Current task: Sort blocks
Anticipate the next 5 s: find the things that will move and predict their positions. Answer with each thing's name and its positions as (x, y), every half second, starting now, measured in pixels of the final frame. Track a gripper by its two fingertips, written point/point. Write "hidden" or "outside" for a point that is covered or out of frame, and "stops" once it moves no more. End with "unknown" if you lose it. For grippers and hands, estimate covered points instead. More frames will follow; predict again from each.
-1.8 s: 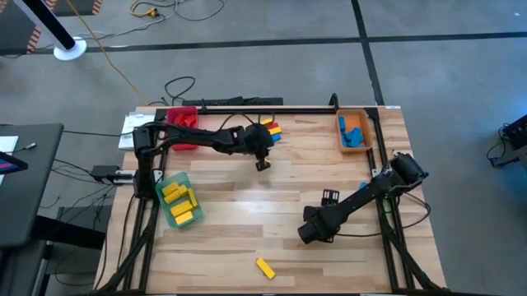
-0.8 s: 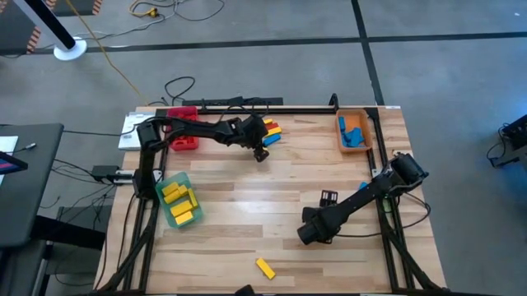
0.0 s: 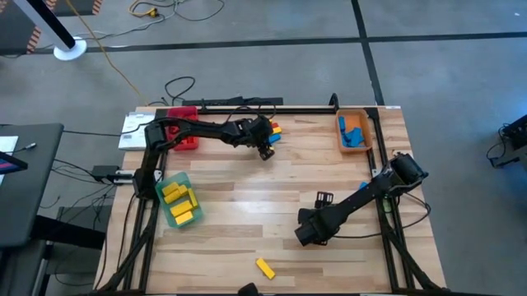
blue block: (273, 139) (287, 157) (290, 162) (293, 167) hidden hidden hidden hidden (319, 152) hidden (343, 127)
robot's left gripper: (263, 136)/(269, 144) (262, 147)/(263, 148) (257, 161)/(257, 161) (263, 173)/(263, 180) (254, 188)/(252, 199) (251, 193)/(249, 203) (255, 193)/(253, 204) (258, 210)/(255, 221) (262, 235)/(257, 246) (250, 249)/(244, 260) (250, 255)/(243, 266)
robot's right gripper: (317, 222)/(319, 209) (316, 223)/(318, 210) (319, 212)/(322, 199) (303, 185)/(309, 173) (296, 169)/(304, 160) (299, 176)/(308, 168) (301, 180)/(304, 176) (302, 176)/(304, 173) (332, 152)/(336, 149) (349, 142)/(354, 140) (351, 143)/(355, 141)

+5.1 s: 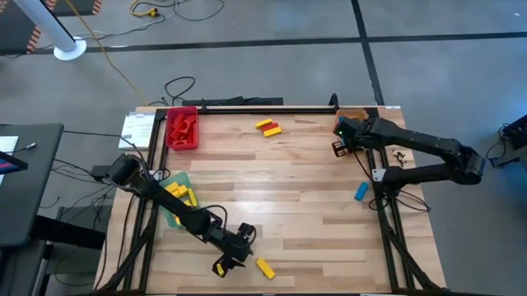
blue block: (343, 127) (343, 128) (343, 129) hidden hidden (354, 133) stops
yellow block: (265, 268) (265, 268) (265, 268) (265, 268) (265, 268) (266, 268) (259, 254) (242, 230) (225, 223) (208, 217) (191, 210)
robot's left gripper: (251, 256)/(245, 267) (257, 259)/(250, 269) (257, 263)/(249, 274) (264, 257)/(254, 270) (270, 261)/(260, 274) (266, 262)/(262, 266) (259, 250)/(256, 255) (240, 225)/(237, 231) (202, 195)/(201, 201) (177, 188)/(177, 195) (173, 191)/(173, 201)
robot's right gripper: (350, 144)/(355, 143) (345, 146)/(350, 144) (341, 147)/(353, 143) (335, 146)/(347, 141) (324, 150)/(335, 144) (320, 157)/(330, 150) (318, 168)/(327, 159) (318, 181)/(325, 170) (305, 188)/(312, 177) (294, 174)/(301, 164) (289, 149)/(298, 140)

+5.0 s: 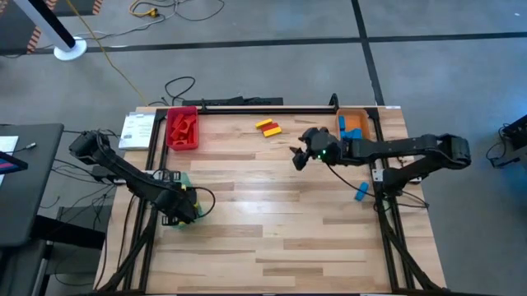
yellow block: (273, 132) (273, 132) (273, 132) (273, 134) (276, 142) (285, 154) stops
robot's left gripper: (173, 191)/(173, 201) (188, 198)/(187, 212) (211, 221)/(206, 235) (210, 221)/(206, 235) (212, 222)/(207, 236) (212, 222)/(208, 236) (212, 222)/(208, 236) (214, 222)/(210, 236) stops
robot's right gripper: (289, 149)/(298, 140) (285, 140)/(294, 133) (275, 131)/(283, 124) (272, 128)/(281, 121) (280, 145)/(287, 137) (269, 127)/(276, 118) (271, 131)/(278, 123) (271, 127)/(278, 120) (271, 127)/(277, 120) (273, 140)/(280, 132) (266, 137)/(272, 128)

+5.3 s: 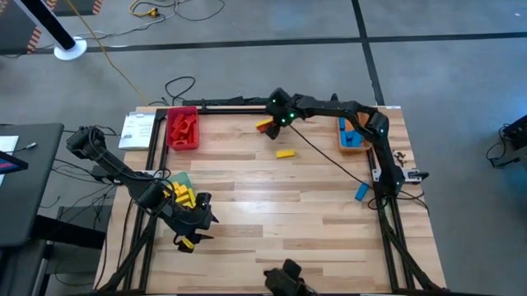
red block: (267, 127) (266, 131) (269, 145) (273, 150) (273, 150) (273, 150) (273, 150) (270, 153) (264, 159) (262, 165) (265, 171)
robot's left gripper: (218, 223)/(213, 238) (219, 222)/(214, 236) (219, 222)/(214, 237) (219, 222)/(214, 237) (221, 224)/(217, 238) (223, 226)/(219, 241) (224, 227)/(219, 241) (226, 224)/(222, 239) (229, 220)/(224, 235) stops
robot's right gripper: (265, 133)/(272, 125) (265, 135)/(271, 128) (272, 156)/(277, 147) (272, 155)/(273, 143) (272, 152)/(273, 140) (272, 155)/(273, 144) (273, 158)/(275, 148) (271, 157)/(272, 153) (265, 164)/(265, 159) (260, 168)/(260, 162) (265, 170)/(265, 165)

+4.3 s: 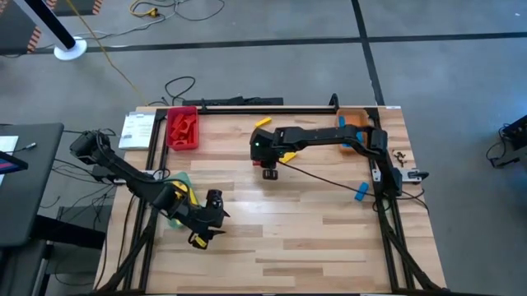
red block: (261, 163) (264, 168) (267, 174) (270, 180) (271, 185) (266, 197) (255, 203) (247, 204) (245, 204) (245, 203) (233, 185)
robot's left gripper: (229, 217)/(225, 232) (229, 217)/(225, 231) (229, 217)/(225, 231) (229, 217)/(225, 232) (229, 217)/(225, 232) (231, 208)/(227, 222) (236, 202)/(231, 214) (244, 198)/(241, 211) (245, 203)/(242, 211) (244, 207)/(242, 210) (233, 189)/(233, 192)
robot's right gripper: (261, 166)/(261, 161) (261, 168)/(261, 163) (270, 176)/(269, 171) (274, 185)/(273, 180) (274, 189)/(273, 184) (270, 202)/(269, 197) (253, 209)/(252, 204) (248, 211)/(246, 205) (248, 210)/(245, 204) (248, 210)/(245, 204) (260, 201)/(258, 186)

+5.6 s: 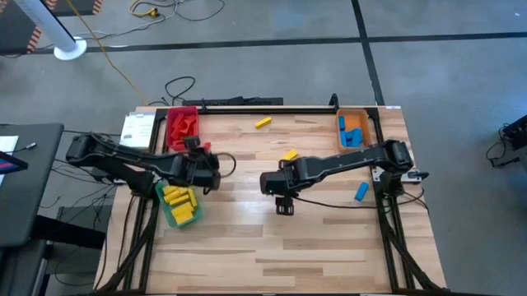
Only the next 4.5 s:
red block: (203, 150) (186, 127) hidden hidden hidden hidden (189, 127) stops
robot's left gripper: (207, 149)/(208, 152) (196, 132)/(197, 135) (183, 125)/(185, 128) (187, 128)/(191, 135) (182, 109)/(188, 117) (204, 135)/(208, 144) (220, 177)/(220, 186) (225, 205)/(221, 215) stops
robot's right gripper: (278, 200)/(279, 185) (294, 211)/(296, 196) (307, 217)/(309, 202) (312, 211)/(315, 197) (303, 189)/(308, 175) (302, 171)/(302, 157) (290, 162)/(289, 149) (290, 167)/(288, 154) (288, 164)/(287, 157) (288, 164)/(286, 152)

